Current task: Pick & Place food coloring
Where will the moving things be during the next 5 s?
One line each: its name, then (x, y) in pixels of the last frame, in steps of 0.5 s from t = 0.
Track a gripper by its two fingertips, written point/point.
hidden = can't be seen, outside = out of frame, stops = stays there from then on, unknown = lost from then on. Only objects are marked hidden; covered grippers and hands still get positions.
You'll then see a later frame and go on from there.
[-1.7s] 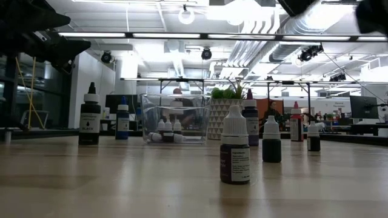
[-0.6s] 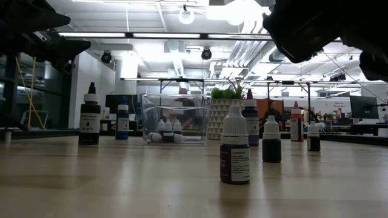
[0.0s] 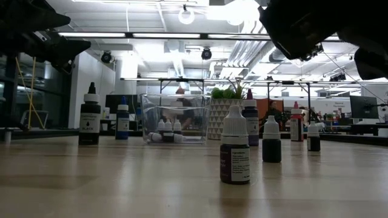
small white-capped food coloring bottle: hidden (244, 1) (202, 4) (180, 29) (186, 68) (186, 95) (189, 103) (190, 110) (187, 113) (187, 116) (187, 117)
robot's right gripper: outside (321, 8)/(324, 21) outside (178, 34)/(180, 37) (193, 78)/(194, 78) (184, 95)/(186, 96) (189, 103)/(192, 104) (189, 106)/(193, 107) (185, 112)/(189, 113) (185, 118)/(190, 119) (185, 117)/(191, 119)

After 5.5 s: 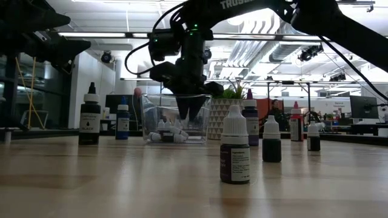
robot's right gripper: (185, 119)/(192, 121) (180, 110)/(186, 112) (182, 69)/(188, 72) (218, 47)/(223, 49) (278, 72)/(284, 74) (305, 105)/(311, 107) (295, 109)/(300, 110) (299, 110)/(311, 112) (304, 122)/(322, 125) (310, 127)/(326, 128) (306, 134)/(321, 135)

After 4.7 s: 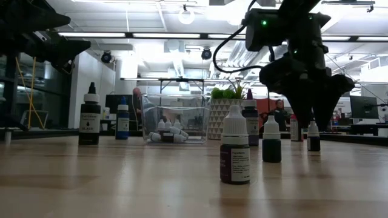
small dark bottle with white cap: (313, 137) (313, 137) (313, 137) (309, 133) (287, 114) (238, 51) (207, 25) (187, 16) (176, 28) (181, 72) (188, 103)
robot's right gripper: (306, 129)/(322, 131) (306, 134)/(320, 135) (309, 134)/(317, 135) (312, 134)/(316, 134) (287, 109)/(290, 111) (237, 42)/(239, 46) (208, 22)/(210, 23) (188, 15)/(190, 15) (173, 22)/(174, 23) (179, 72)/(180, 73) (193, 105)/(194, 105)

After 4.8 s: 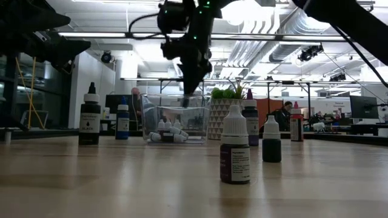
small white-capped food coloring bottle: (179, 132) (179, 132) (179, 132) (181, 134) (183, 135) (186, 136) stops
small dark bottle with white cap: (186, 99) (190, 109) (195, 119) (195, 124) (195, 128) stops
robot's right gripper: (187, 96)/(189, 96) (195, 108)/(196, 108) (196, 115)/(197, 116) (195, 118)/(196, 119) (196, 126)/(198, 127) (196, 126)/(198, 127) (190, 108)/(194, 111) (188, 63)/(192, 65) (221, 29)/(227, 39) (279, 53)/(289, 61) (241, 103)/(261, 109)

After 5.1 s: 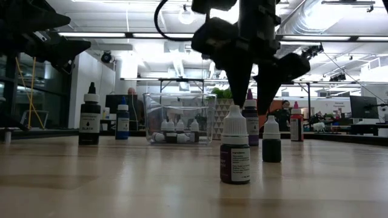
small white-capped food coloring bottle: hidden hidden hidden hidden hidden hidden hidden hidden (171, 38) (179, 68) (187, 98)
robot's right gripper: (241, 109)/(260, 114) (234, 116)/(251, 120) (229, 120)/(252, 126) (232, 129)/(252, 132) (236, 130)/(250, 133) (239, 131)/(247, 132) (237, 128)/(242, 130) (184, 52)/(188, 56) (172, 33)/(175, 36) (192, 80)/(194, 81) (194, 106)/(196, 106)

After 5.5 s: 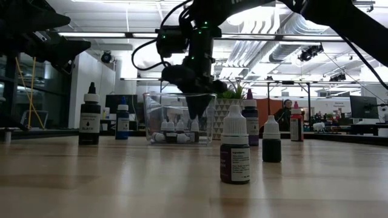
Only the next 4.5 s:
robot's right gripper: (194, 119)/(197, 119) (193, 121)/(197, 122) (192, 123)/(196, 124) (189, 123)/(196, 124) (188, 115)/(196, 117) (177, 60)/(184, 65) (229, 6)/(235, 15) (304, 18)/(295, 30) (317, 81)/(295, 91) (288, 113)/(262, 115)

